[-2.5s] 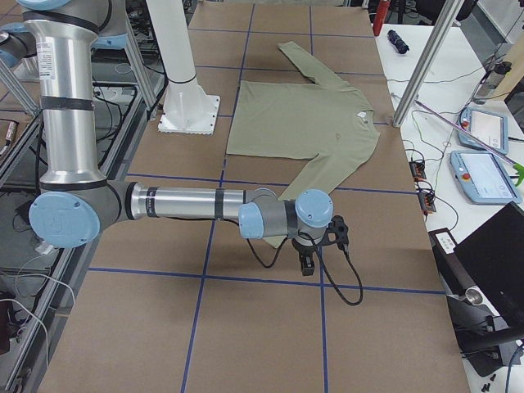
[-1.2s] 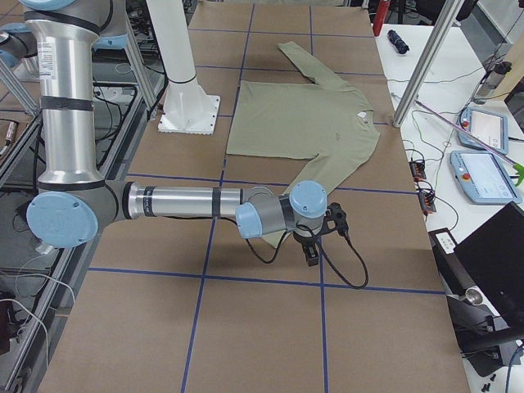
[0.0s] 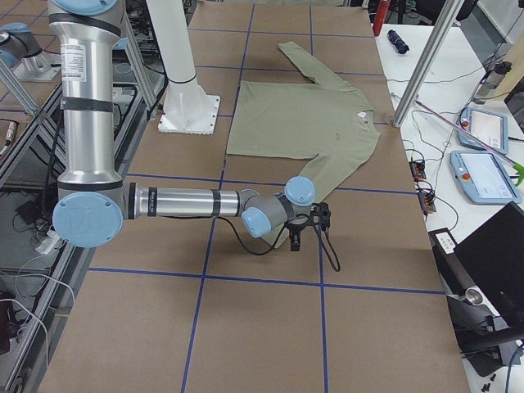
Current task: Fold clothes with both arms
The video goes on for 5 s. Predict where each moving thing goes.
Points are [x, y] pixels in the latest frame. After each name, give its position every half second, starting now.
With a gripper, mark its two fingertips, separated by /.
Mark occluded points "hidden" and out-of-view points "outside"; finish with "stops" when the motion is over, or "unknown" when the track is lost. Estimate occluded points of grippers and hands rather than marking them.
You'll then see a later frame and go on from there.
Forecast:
robot's left gripper: outside outside outside outside outside outside outside outside outside outside/[310, 2] [304, 20]/[303, 24]
robot's right gripper: [294, 223]/[295, 247] [287, 229]/[285, 252] [281, 236]/[279, 256] [278, 242]/[277, 251] [277, 240]/[277, 240] [290, 203]/[289, 204] [316, 135]/[316, 135] [328, 75]/[327, 75] [322, 60]/[322, 60] [320, 60]/[318, 64] [320, 51]/[314, 66]

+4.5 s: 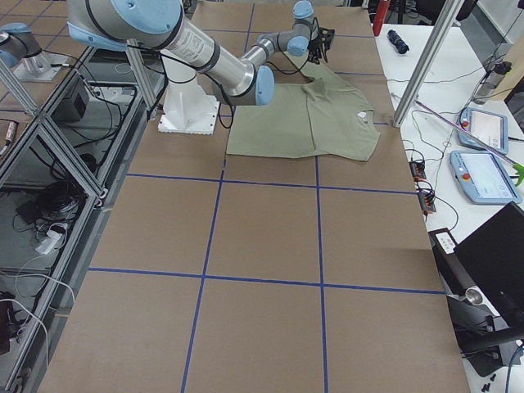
robot's left gripper: [313, 0]/[310, 4] [303, 22]/[302, 25] [296, 35]/[296, 39] [294, 40]/[293, 44] [292, 42]/[291, 46] [292, 44]/[291, 47] [292, 45]/[292, 46] [295, 42]/[295, 42] [307, 45]/[307, 45] [319, 76]/[319, 76] [321, 117]/[322, 117]
robot's right gripper: [320, 59]/[318, 65] [320, 51]/[314, 67] [322, 71]/[315, 88] [323, 89]/[316, 108] [323, 91]/[316, 110] [322, 91]/[315, 110] [322, 91]/[315, 110] [321, 94]/[314, 113] [321, 108]/[314, 128] [321, 128]/[317, 149] [322, 143]/[319, 165]

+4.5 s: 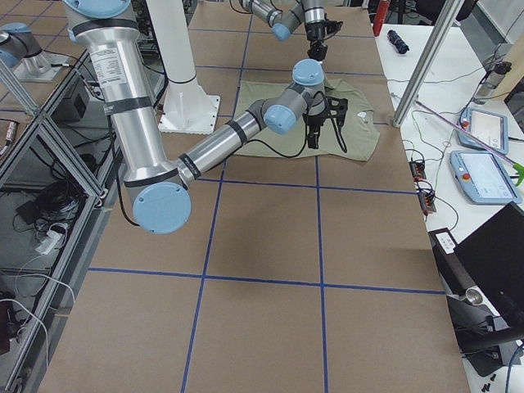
robot's left gripper: [319, 82]/[319, 81] [321, 118]/[323, 118] [314, 112]/[322, 109] [292, 86]/[297, 83] [286, 73]/[287, 72] [283, 70]/[283, 69] [282, 69]/[283, 69] [282, 69]/[283, 68] [282, 69]/[283, 68] [282, 70]/[283, 69] [269, 75]/[273, 78]
robot's right gripper: [322, 129]/[317, 151] [322, 143]/[319, 166] [322, 143]/[318, 165] [305, 133]/[298, 153] [271, 127]/[262, 143] [244, 133]/[232, 148] [236, 142]/[224, 155] [235, 146]/[225, 158] [233, 151]/[229, 155] [231, 146]/[231, 146] [231, 144]/[230, 144]

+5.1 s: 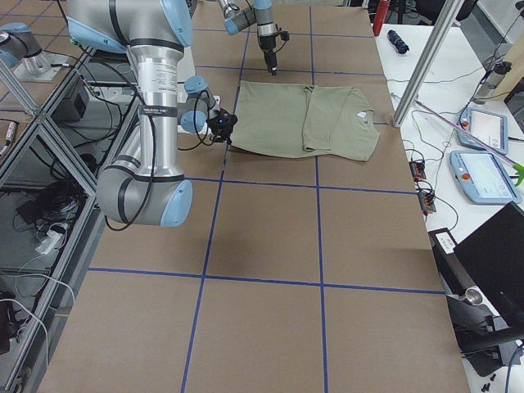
olive green long-sleeve shirt: [304, 120] [304, 120] [304, 120] [304, 120] [304, 120] [304, 120] [297, 118] [289, 116] [297, 118] [308, 120] [314, 121]
robot's left gripper: [264, 75]/[267, 78] [248, 77]/[251, 81] [243, 79]/[246, 84] [242, 81]/[244, 85] [242, 83]/[244, 85] [243, 83]/[243, 83] [237, 79]/[237, 79] [228, 72]/[228, 72] [233, 61]/[233, 61] [275, 69]/[275, 69] [313, 68]/[313, 68]
robot's right gripper: [231, 144]/[230, 144] [230, 144]/[230, 145] [230, 144]/[230, 145] [231, 145]/[230, 145] [231, 145]/[230, 145] [231, 144]/[230, 144] [226, 140]/[225, 140] [215, 135]/[214, 135] [231, 128]/[231, 129] [272, 126]/[272, 127] [319, 134]/[318, 134]

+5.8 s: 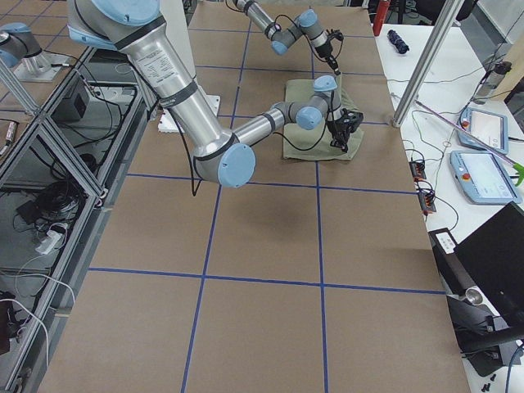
olive green long-sleeve shirt: [321, 122] [321, 122] [321, 122] [321, 122] [321, 122] [321, 122] [321, 122] [321, 122] [318, 123] [308, 125] [285, 131]
robot's left gripper: [339, 75]/[339, 76] [339, 78]/[340, 78] [339, 76]/[341, 77] [336, 75]/[338, 77] [335, 76]/[337, 77] [335, 76]/[337, 77] [334, 75]/[336, 76] [333, 74]/[335, 75] [332, 72]/[334, 73] [324, 68]/[325, 68] [312, 67]/[314, 67]
robot's right gripper: [346, 151]/[345, 152] [348, 149]/[346, 152] [341, 137]/[333, 150] [309, 135]/[297, 150] [296, 143]/[282, 157] [291, 150]/[279, 162] [289, 152]/[280, 160] [285, 155]/[285, 155] [281, 149]/[281, 149] [239, 142]/[239, 142] [198, 133]/[197, 134]

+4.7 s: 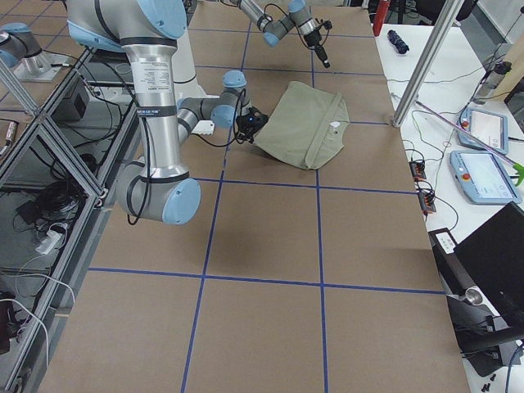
olive green long-sleeve shirt: [305, 126] [274, 134] [262, 137] [262, 137] [262, 137] [263, 136] [283, 127] [303, 117] stops
robot's left gripper: [319, 67]/[320, 67] [306, 68]/[309, 67] [285, 73]/[288, 72] [274, 87]/[278, 89] [272, 95]/[275, 98] [278, 96]/[278, 97] [305, 85]/[305, 85] [343, 88]/[344, 89] [352, 85]/[354, 86] [335, 76]/[337, 77] [332, 75]/[333, 76]
robot's right gripper: [221, 138]/[221, 139] [193, 130]/[189, 133] [222, 123]/[208, 134] [259, 125]/[245, 137] [265, 129]/[251, 141] [266, 129]/[252, 142] [267, 127]/[253, 141] [270, 123]/[256, 136] [270, 114]/[257, 128] [259, 116]/[250, 129] [248, 116]/[247, 128]

